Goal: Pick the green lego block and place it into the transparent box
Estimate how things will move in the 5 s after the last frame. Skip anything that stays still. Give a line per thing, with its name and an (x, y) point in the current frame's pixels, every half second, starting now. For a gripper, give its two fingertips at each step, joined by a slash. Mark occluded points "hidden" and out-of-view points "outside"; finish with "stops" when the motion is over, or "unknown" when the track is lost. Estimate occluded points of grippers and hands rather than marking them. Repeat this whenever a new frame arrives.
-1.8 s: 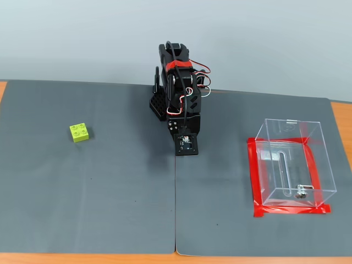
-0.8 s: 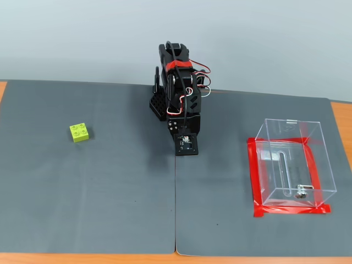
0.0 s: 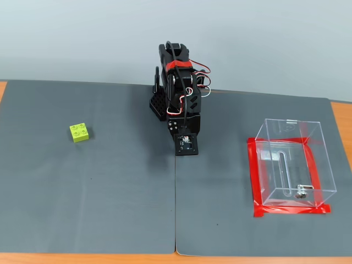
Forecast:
gripper: (183, 154)/(183, 154) (183, 154)/(183, 154) (183, 154)/(183, 154) (183, 154)/(183, 154) (183, 154)/(183, 154) (185, 150)/(185, 150) (130, 142)/(130, 142) (87, 99)/(87, 99) (82, 111)/(82, 111) (87, 121)/(86, 120) (85, 126)/(80, 111)

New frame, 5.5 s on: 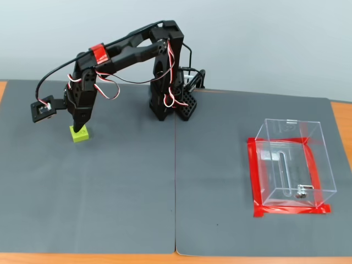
green lego block: (79, 133) (79, 133) (79, 133) (79, 133) (79, 133) (79, 134) (80, 135) (73, 128) (57, 108) (68, 132) (179, 163)
gripper: (75, 132)/(70, 116) (78, 136)/(72, 120) (82, 139)/(76, 123) (80, 140)/(74, 125) (85, 142)/(79, 127) (86, 142)/(80, 127) (86, 143)/(83, 135) (76, 134)/(74, 127) (61, 118)/(58, 110) (75, 142)/(67, 135) (188, 168)/(174, 168)

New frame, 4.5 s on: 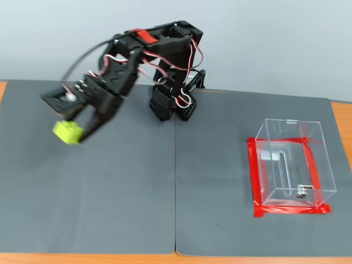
green lego block: (68, 132) (179, 163) (269, 143) (293, 127) (304, 127) (306, 128) (294, 157) (291, 164) stops
gripper: (75, 142)/(67, 135) (188, 168)/(174, 168) (272, 144)/(263, 150) (297, 118)/(293, 126) (303, 126)/(299, 133) (303, 125)/(300, 133) (303, 126)/(297, 140) (301, 127)/(301, 128) (271, 111)/(271, 111) (195, 117)/(195, 117) (186, 127)/(186, 127)

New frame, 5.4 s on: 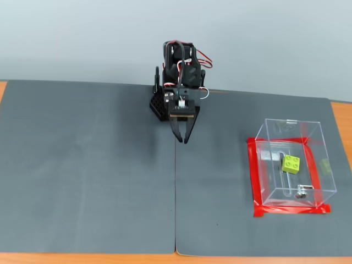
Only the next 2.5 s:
gripper: (183, 143)/(182, 143) (179, 155)/(179, 155) (178, 158)/(178, 158) (178, 157)/(178, 157) (181, 156)/(181, 156) (181, 156)/(181, 156)

